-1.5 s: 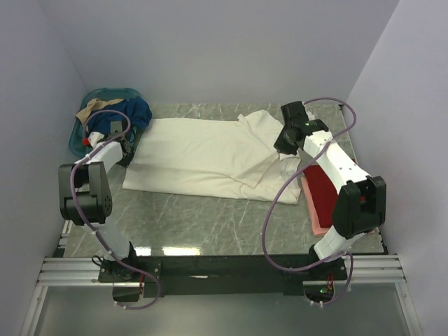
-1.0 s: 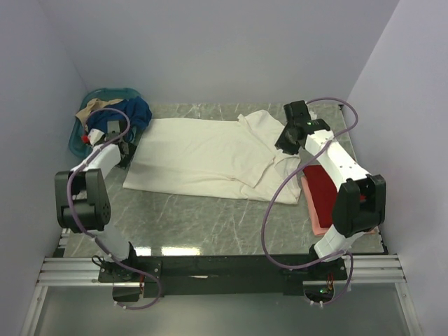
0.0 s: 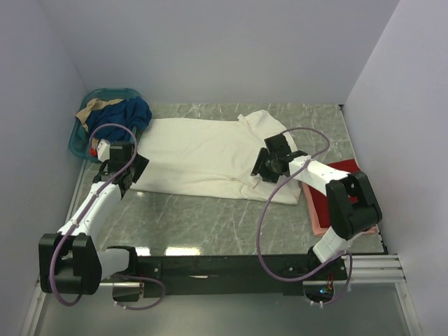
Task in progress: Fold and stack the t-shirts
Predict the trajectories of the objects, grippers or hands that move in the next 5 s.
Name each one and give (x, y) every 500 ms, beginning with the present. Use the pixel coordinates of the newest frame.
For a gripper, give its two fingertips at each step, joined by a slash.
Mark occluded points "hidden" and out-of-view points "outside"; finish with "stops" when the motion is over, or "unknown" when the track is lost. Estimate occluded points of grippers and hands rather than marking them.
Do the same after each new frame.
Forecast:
robot's right gripper: (252, 174)/(263, 179) (250, 174)/(261, 178) (243, 159)/(253, 164) (233, 145)/(243, 149) (249, 159)/(258, 164) (249, 179)/(257, 183) (249, 180)/(251, 181) (245, 173)/(245, 173) (238, 157)/(238, 157) (237, 150)/(241, 150) (256, 167)/(260, 168)

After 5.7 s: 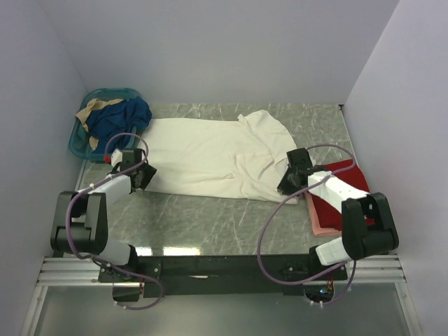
cream t-shirt: (214, 158) (214, 158) (214, 158) (214, 158) (214, 158) (214, 158) (214, 158) (214, 159) (214, 167) (213, 178) (212, 181)
robot's left gripper: (149, 180)/(154, 172) (142, 181)/(147, 172) (134, 195)/(139, 185) (122, 198)/(127, 185) (125, 195)/(129, 185) (128, 189)/(128, 189) (128, 189)/(128, 189) (127, 192)/(127, 192) (122, 198)/(122, 198) (117, 207)/(117, 205) (110, 190)/(115, 174)
robot's right gripper: (279, 190)/(283, 192) (285, 189)/(287, 190) (287, 191)/(289, 192) (288, 192)/(292, 194) (287, 205)/(291, 208) (285, 202)/(293, 208) (287, 198)/(295, 204) (292, 200)/(292, 200) (293, 201)/(293, 201) (291, 215)/(294, 217) (286, 195)/(300, 206)

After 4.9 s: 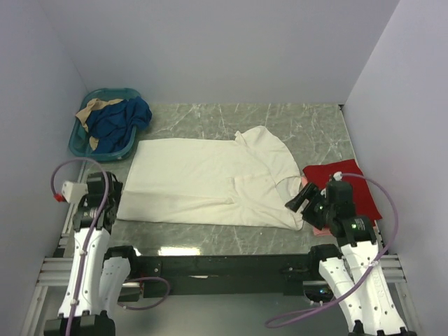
cream t-shirt: (212, 181) (212, 181) (212, 181) (212, 181) (212, 181) (212, 181) (212, 181) (212, 181) (212, 179) (211, 183) (211, 191)
robot's left gripper: (111, 202)/(115, 185) (131, 156)/(140, 145) (139, 139)/(148, 132) (142, 142)/(150, 136) (144, 140)/(144, 140) (144, 140)/(144, 140) (145, 139)/(145, 139) (145, 139)/(145, 139) (144, 135)/(144, 135) (141, 139)/(141, 139) (140, 153)/(140, 153)
robot's right gripper: (286, 205)/(302, 216) (280, 141)/(292, 150) (268, 120)/(278, 125) (266, 117)/(276, 122) (266, 129)/(275, 134) (263, 126)/(272, 131) (256, 127)/(264, 131) (263, 133)/(263, 133) (271, 124)/(271, 124) (279, 146)/(279, 146) (282, 171)/(282, 171)

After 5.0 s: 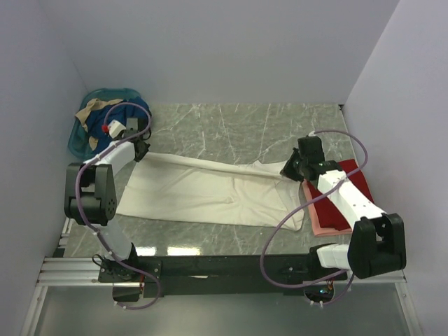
robot's left gripper: (140, 153)/(140, 153) (133, 160)/(133, 160) (128, 175)/(131, 169) (136, 171)/(142, 162) (139, 168)/(145, 160) (140, 169)/(145, 160) (140, 169)/(145, 160) (141, 170)/(146, 161) (142, 175)/(147, 167) (152, 174)/(159, 166) (211, 197)/(222, 196)
robot's right gripper: (282, 172)/(282, 172) (281, 183)/(281, 183) (274, 191)/(280, 194) (266, 171)/(274, 175) (258, 167)/(267, 169) (254, 169)/(261, 171) (253, 175)/(253, 175) (243, 197)/(243, 197) (238, 209)/(238, 209) (235, 198)/(244, 199) (281, 196)/(289, 201)

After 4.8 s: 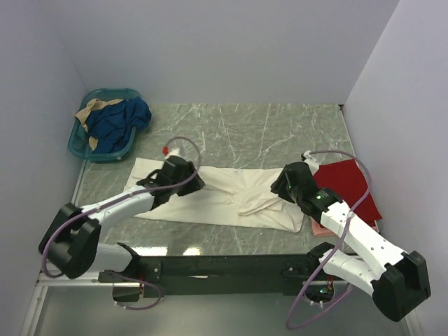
robot's left gripper: (194, 187)/(204, 183) (231, 204)/(244, 206) (233, 208)/(243, 210) (237, 210)/(241, 212) (238, 211)/(241, 212) (236, 211)/(244, 214) (238, 214)/(246, 217) (240, 215)/(242, 216) (237, 208)/(237, 208) (232, 210)/(232, 210) (231, 209)/(231, 209)
robot's right gripper: (272, 186)/(281, 190) (285, 198)/(293, 203) (283, 197)/(291, 202) (283, 195)/(290, 200) (283, 195)/(290, 200) (283, 196)/(284, 196) (283, 196)/(283, 196) (283, 194)/(283, 194) (282, 193)/(282, 193) (274, 201)/(274, 201) (272, 207)/(272, 207)

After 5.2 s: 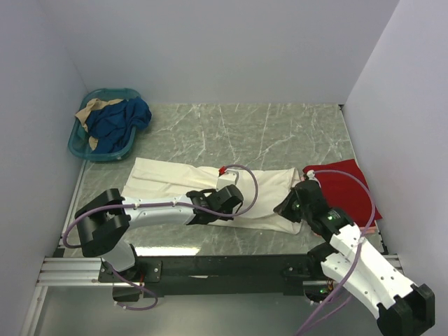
robot's left gripper: (229, 211)/(229, 211) (230, 210)/(230, 210) (225, 211)/(231, 213) (179, 175)/(187, 171) (141, 169)/(146, 162) (137, 172)/(141, 166) (137, 174)/(139, 171) (136, 170)/(136, 170) (133, 175)/(133, 175) (131, 184)/(132, 182) (139, 177)/(144, 169)
robot's right gripper: (275, 209)/(275, 209) (277, 216)/(277, 216) (275, 219)/(279, 221) (260, 198)/(267, 201) (243, 183)/(249, 184) (239, 185)/(245, 186) (239, 184)/(245, 186) (239, 185)/(245, 187) (239, 186)/(245, 187) (241, 188)/(247, 190) (257, 192)/(268, 196)

